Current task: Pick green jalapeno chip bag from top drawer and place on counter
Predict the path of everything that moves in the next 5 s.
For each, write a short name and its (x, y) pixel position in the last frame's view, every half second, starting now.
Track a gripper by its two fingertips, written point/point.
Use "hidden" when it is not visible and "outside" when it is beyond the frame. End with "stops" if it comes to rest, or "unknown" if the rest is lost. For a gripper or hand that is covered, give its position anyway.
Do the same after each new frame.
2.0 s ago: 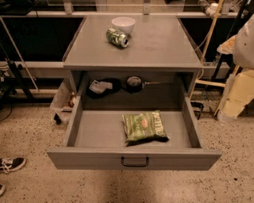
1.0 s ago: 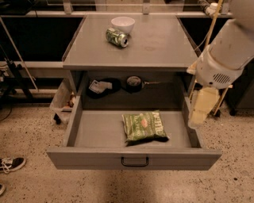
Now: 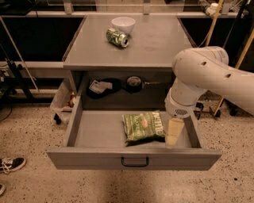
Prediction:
green jalapeno chip bag: (145, 127) (145, 127) (145, 127) (145, 127) (145, 127) (144, 128) (140, 130) (141, 129) (147, 124) (156, 116) (167, 90)
robot gripper: (170, 147)/(167, 123) (166, 141)/(164, 120) (163, 136)/(161, 116) (159, 135)/(158, 115) (155, 140)/(154, 120) (151, 144)/(149, 124) (146, 146)/(144, 126) (144, 140)/(143, 130) (149, 134)/(148, 126) (157, 126)/(157, 120) (166, 103)/(166, 96)

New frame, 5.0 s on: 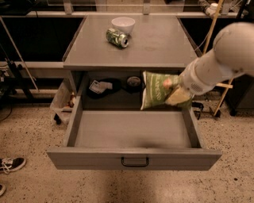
green jalapeno chip bag: (167, 90) (169, 87) (171, 69) (172, 46) (170, 31) (166, 39) (171, 39) (178, 32) (178, 38) (178, 43) (176, 48)
robot gripper: (166, 103)/(166, 96) (168, 99)/(168, 92) (170, 81)/(170, 75) (172, 58)/(172, 52) (169, 42)/(169, 37) (165, 49)/(165, 43) (169, 49)/(169, 43) (176, 42)/(176, 37) (176, 47)/(176, 42) (176, 52)/(176, 46) (175, 57)/(175, 51)

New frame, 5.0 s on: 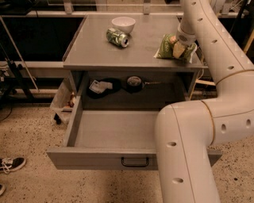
robot gripper: (175, 57)/(175, 51) (175, 58)/(175, 51) (174, 61)/(174, 48) (170, 65)/(172, 44) (170, 65)/(173, 42) (173, 65)/(176, 42) (180, 65)/(181, 41) (186, 63)/(187, 39) (190, 63)/(191, 38) (194, 61)/(195, 39) (201, 54)/(202, 40)

